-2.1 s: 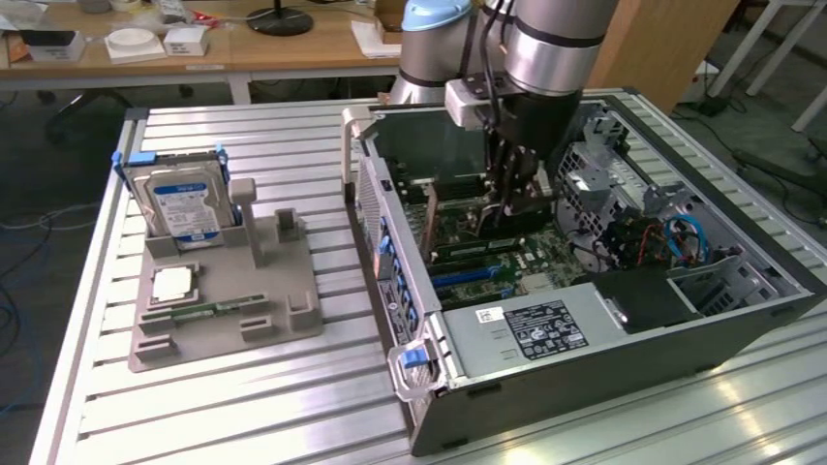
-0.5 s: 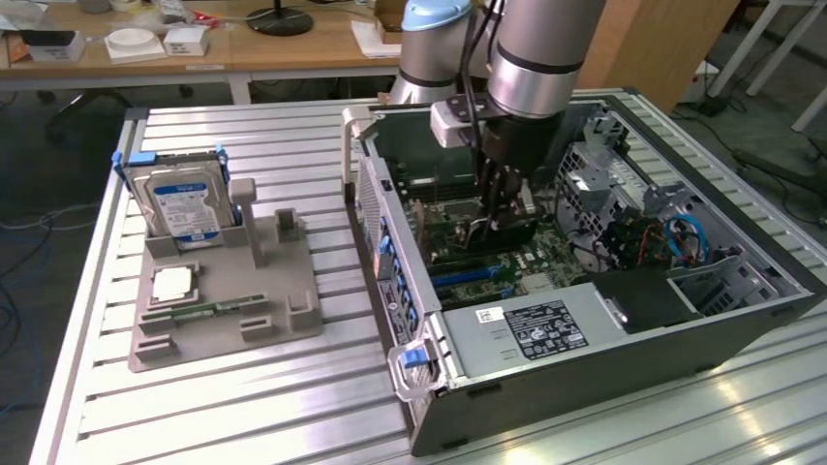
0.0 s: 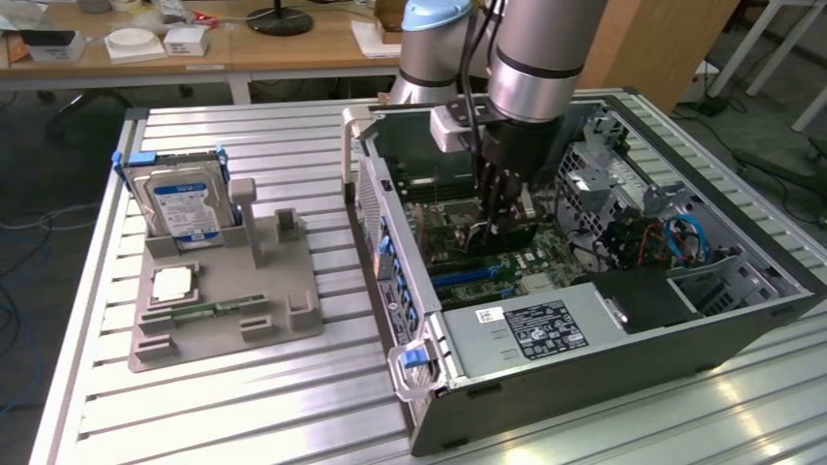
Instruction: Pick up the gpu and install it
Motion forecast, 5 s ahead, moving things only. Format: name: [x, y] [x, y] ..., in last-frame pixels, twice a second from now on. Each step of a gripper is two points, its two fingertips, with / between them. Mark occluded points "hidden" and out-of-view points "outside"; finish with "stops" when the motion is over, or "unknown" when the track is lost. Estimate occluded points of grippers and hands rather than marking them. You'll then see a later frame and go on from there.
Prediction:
graphics card with black heatsink: [481, 242] [480, 245] [479, 248] [478, 250] [476, 253] [474, 255] stops
gripper: [486, 229]/[491, 239] [486, 233]/[491, 242] [485, 235]/[491, 245] [481, 239]/[486, 249] [479, 243]/[484, 253] [476, 246]/[481, 256] stops

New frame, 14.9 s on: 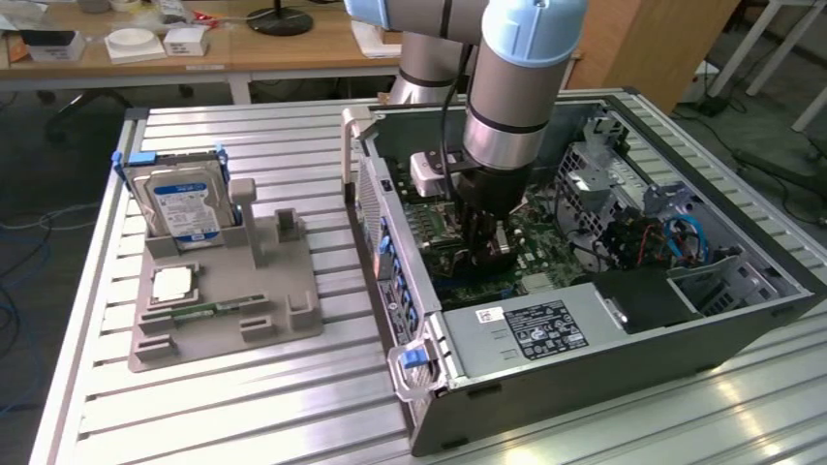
gripper: [468, 259]/[472, 269] [468, 259]/[473, 269] [466, 255]/[474, 272] [467, 253]/[475, 271] [468, 249]/[476, 267] [470, 244]/[479, 261] [472, 237]/[481, 255] [473, 237]/[481, 254] [476, 244]/[477, 247] stops

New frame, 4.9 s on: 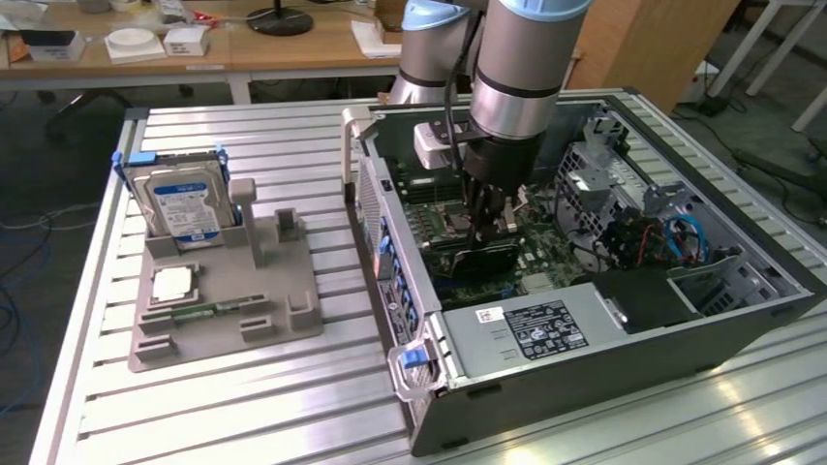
gripper: [477, 245]/[477, 246] [477, 245]/[477, 246] [474, 245]/[474, 246] [461, 248]/[461, 248] [452, 249]/[452, 249] [442, 251]/[442, 251] [441, 252]/[441, 252] [440, 254]/[440, 255] [439, 255]/[439, 255] [440, 250]/[440, 251] [441, 247]/[441, 247]

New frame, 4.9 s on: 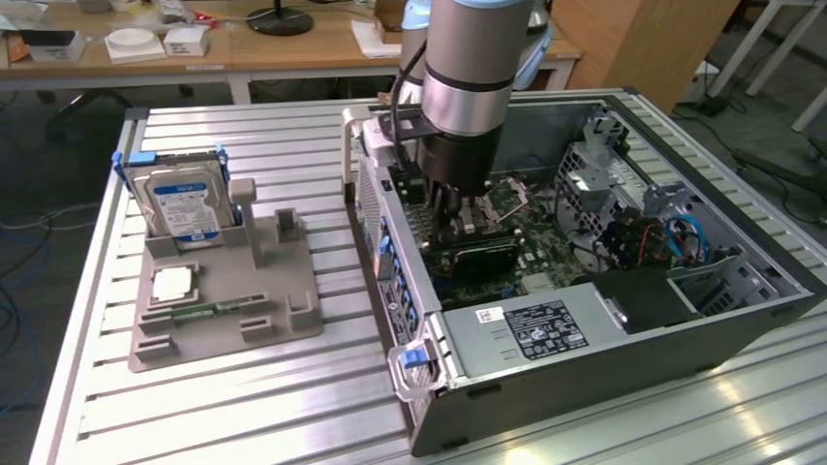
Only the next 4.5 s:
gripper: [441, 247]/[441, 247] [433, 248]/[433, 248] [422, 249]/[422, 249] [413, 250]/[413, 250] [413, 250]/[413, 250] [416, 250]/[416, 250] [421, 252]/[421, 252] [422, 251]/[422, 252] [423, 247]/[423, 247] [425, 244]/[425, 244]

